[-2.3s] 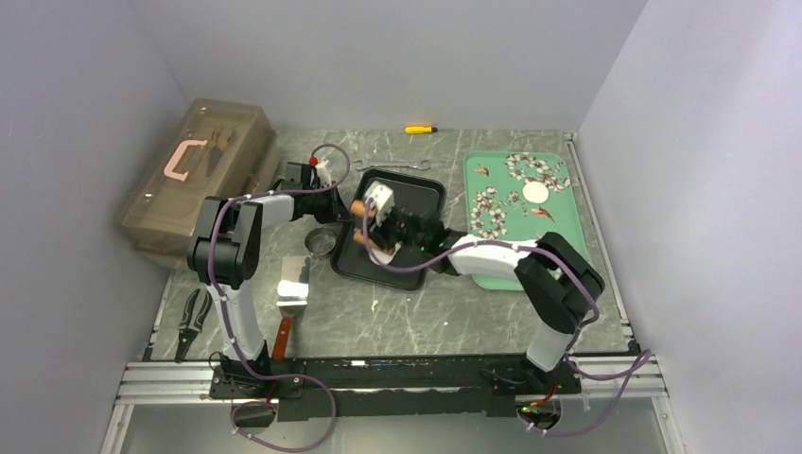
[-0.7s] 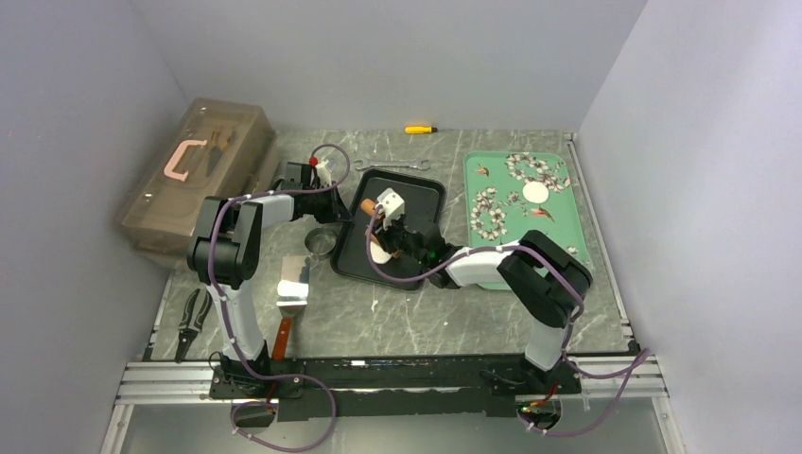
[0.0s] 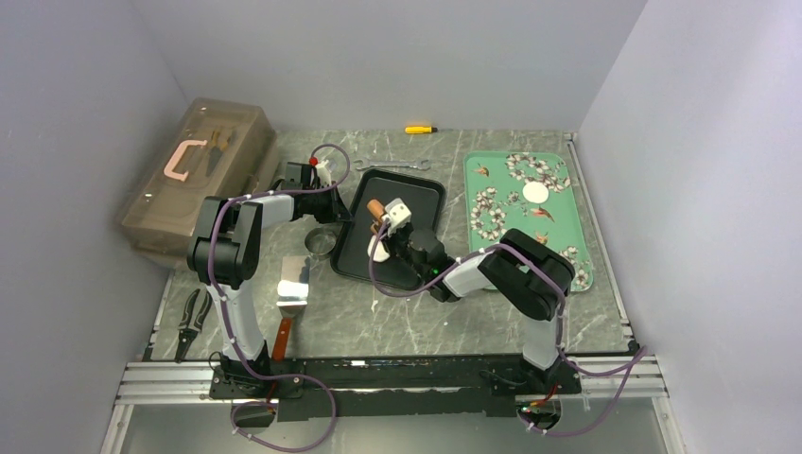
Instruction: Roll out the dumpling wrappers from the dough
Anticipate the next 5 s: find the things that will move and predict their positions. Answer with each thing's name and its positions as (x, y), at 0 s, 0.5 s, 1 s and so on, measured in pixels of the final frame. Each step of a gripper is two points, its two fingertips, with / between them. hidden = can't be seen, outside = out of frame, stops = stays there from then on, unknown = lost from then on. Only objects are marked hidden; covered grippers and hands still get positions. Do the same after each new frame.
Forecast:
wooden dough roller: (386, 231) (402, 219) (401, 221) (378, 230) (377, 232) (370, 244) (371, 241) (389, 219) (400, 217) (397, 217) (383, 227)
robot's right gripper: (377, 227)/(383, 222) (402, 215)/(410, 211) (402, 217)/(409, 213) (376, 228)/(382, 222) (369, 226)/(375, 220) (363, 245)/(368, 238) (362, 242)/(367, 235) (371, 229)/(376, 225) (390, 217)/(397, 214) (400, 213)/(407, 209) (370, 228)/(376, 223)

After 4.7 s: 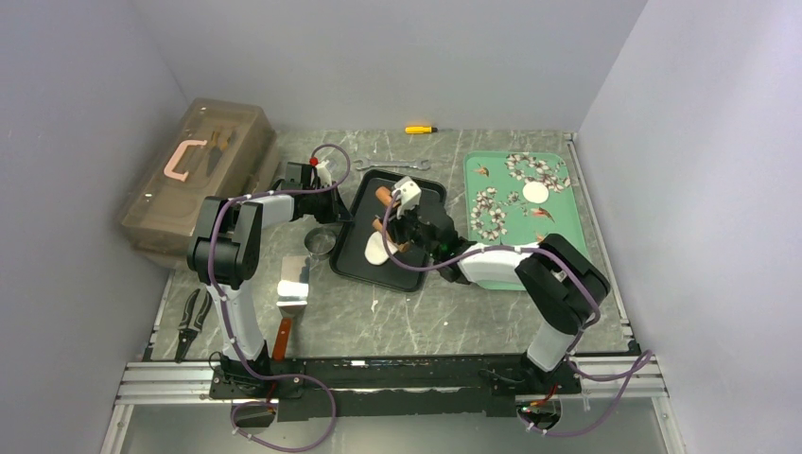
wooden dough roller: (390, 219) (377, 234) (365, 248) (367, 245) (386, 225) (400, 215) (401, 215) (396, 219) (415, 210) (377, 230) (368, 248)
robot's right gripper: (380, 218)/(387, 213) (374, 226)/(381, 222) (349, 260)/(354, 253) (357, 237)/(362, 231) (379, 220)/(385, 218) (405, 206)/(412, 204) (382, 215)/(388, 211) (385, 219)/(391, 217) (408, 208)/(415, 205) (364, 229)/(369, 223) (360, 248)/(365, 241)

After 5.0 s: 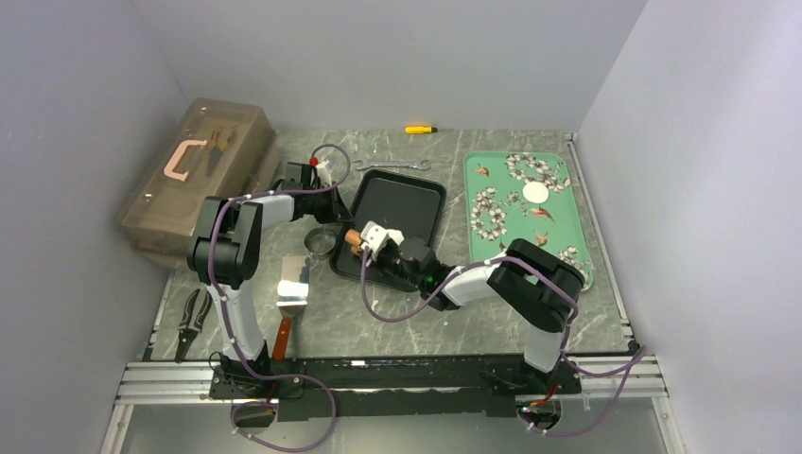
wooden dough roller: (367, 250) (372, 238) (377, 227) (374, 240) (364, 250) (360, 252) (382, 224) stops
robot's right gripper: (357, 253)/(362, 246) (356, 254)/(360, 247) (368, 229)/(373, 223) (363, 243)/(368, 236) (356, 252)/(361, 245) (351, 258)/(355, 250) (372, 223)/(377, 219) (382, 217)/(388, 214) (406, 201)/(413, 198) (369, 218)/(375, 213) (373, 229)/(379, 225)

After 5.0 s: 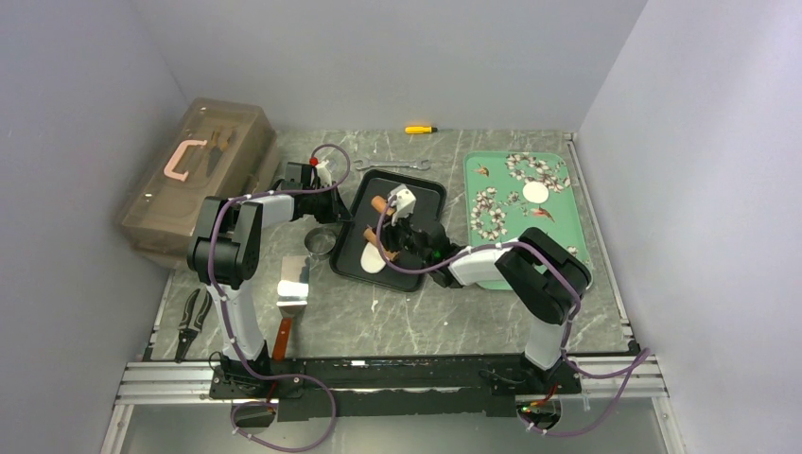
wooden dough roller: (385, 227) (400, 220) (403, 217) (382, 235) (360, 253) (370, 238) (389, 224) (409, 217) (401, 215) (390, 232) (382, 253)
robot's right gripper: (375, 229)/(381, 224) (391, 218)/(398, 215) (394, 216)/(401, 212) (367, 233)/(372, 227) (347, 263)/(351, 256) (362, 221)/(368, 216) (384, 224)/(391, 222) (402, 217)/(409, 216) (401, 218)/(408, 214) (379, 237)/(381, 229) (374, 260)/(375, 252)

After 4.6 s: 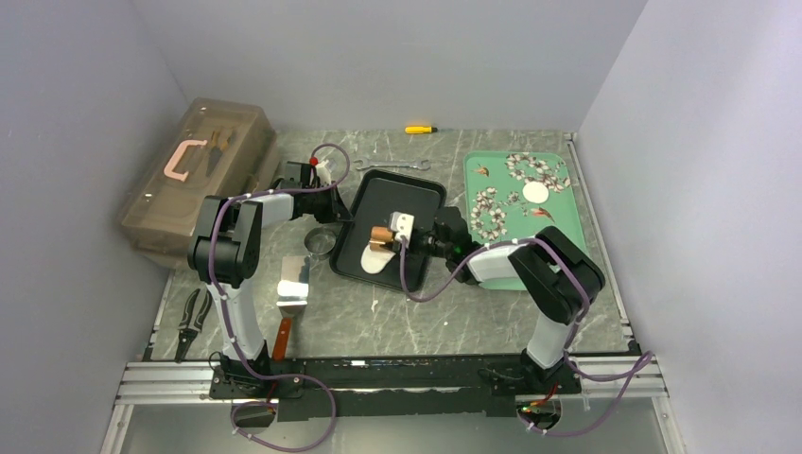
wooden dough roller: (387, 240) (382, 254) (388, 249) (387, 243) (377, 248) (373, 255) (378, 235) (392, 223) (409, 212) (418, 209) (385, 229)
robot's right gripper: (379, 246)/(381, 238) (375, 263)/(377, 255) (382, 279)/(384, 270) (376, 240)/(379, 232) (369, 263)/(371, 255) (371, 273)/(373, 264) (365, 230)/(369, 224) (386, 222)/(392, 220) (406, 209)/(413, 208) (412, 208)/(420, 206) (375, 236)/(381, 232)

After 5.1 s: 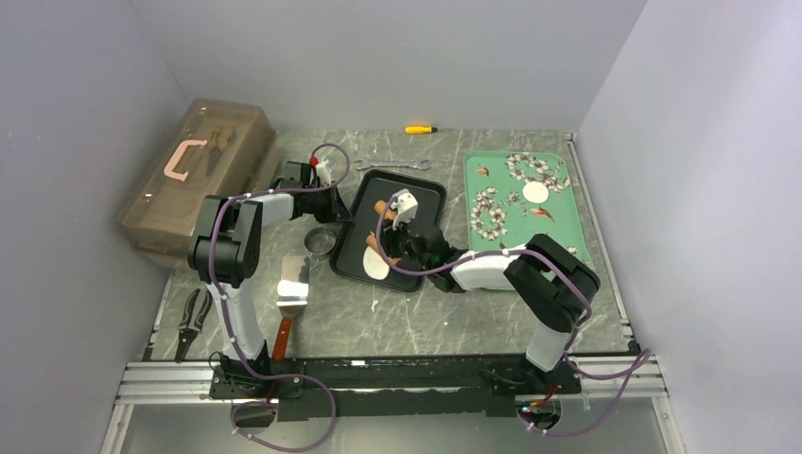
wooden dough roller: (386, 231) (409, 221) (414, 215) (394, 222) (396, 232) (415, 222) (420, 217) (422, 177) (408, 169) (395, 176) (388, 181)
robot's left gripper: (353, 220)/(353, 220) (353, 220)/(353, 220) (353, 220)/(353, 220) (353, 219)/(353, 219) (353, 220)/(353, 220) (353, 220)/(353, 220) (353, 220)/(353, 220) (351, 219)/(354, 218) (342, 180)/(353, 183) (314, 208)/(325, 216) (305, 226)/(317, 234)
robot's right gripper: (378, 235)/(384, 231) (401, 221)/(409, 219) (416, 213)/(423, 212) (376, 231)/(382, 227) (388, 235)/(395, 231) (407, 220)/(415, 218) (415, 215)/(423, 214) (418, 176)/(425, 174) (399, 139)/(405, 137) (384, 175)/(388, 175) (389, 164)/(410, 165)

